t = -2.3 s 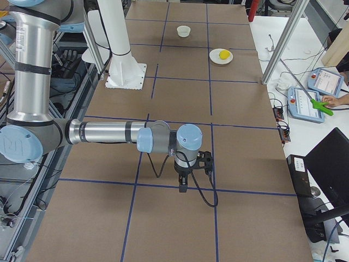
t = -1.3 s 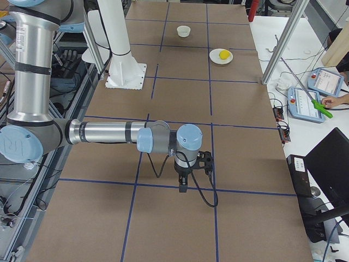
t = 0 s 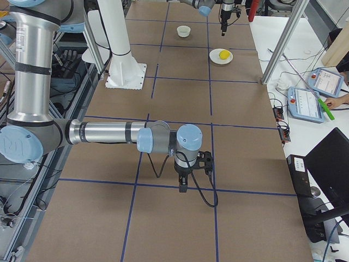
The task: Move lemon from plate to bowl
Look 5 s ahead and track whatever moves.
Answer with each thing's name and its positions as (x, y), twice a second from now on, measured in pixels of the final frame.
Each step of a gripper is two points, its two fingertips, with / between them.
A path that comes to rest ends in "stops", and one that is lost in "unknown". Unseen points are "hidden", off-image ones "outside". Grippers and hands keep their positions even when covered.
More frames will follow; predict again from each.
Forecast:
yellow lemon: (224, 55) (224, 55) (224, 55) (224, 55) (224, 55) (224, 53) (221, 46) (219, 38) (205, 26) (196, 23) (191, 24)
right gripper: (223, 36)/(223, 33) (227, 49)/(226, 44) (226, 53)/(225, 48) (225, 56)/(223, 51) (224, 57)/(223, 53) (223, 57)/(223, 53) (221, 50)/(220, 45) (218, 42)/(218, 38) (204, 31)/(204, 27) (195, 28)/(195, 24) (190, 29)/(190, 24)

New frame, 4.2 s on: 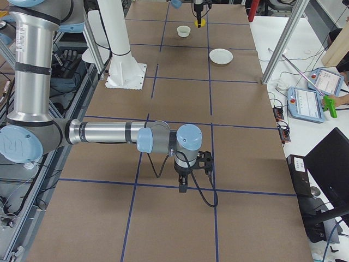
yellow lemon: (200, 22) (195, 23) (189, 25) (184, 26) (184, 30) stops
right gripper: (199, 27)/(199, 23) (194, 28)/(194, 24) (188, 29)/(188, 25) (183, 30)/(183, 26) (182, 32)/(183, 27) (185, 24)/(186, 20) (188, 16)/(189, 12) (191, 8)/(191, 4) outside outside outside

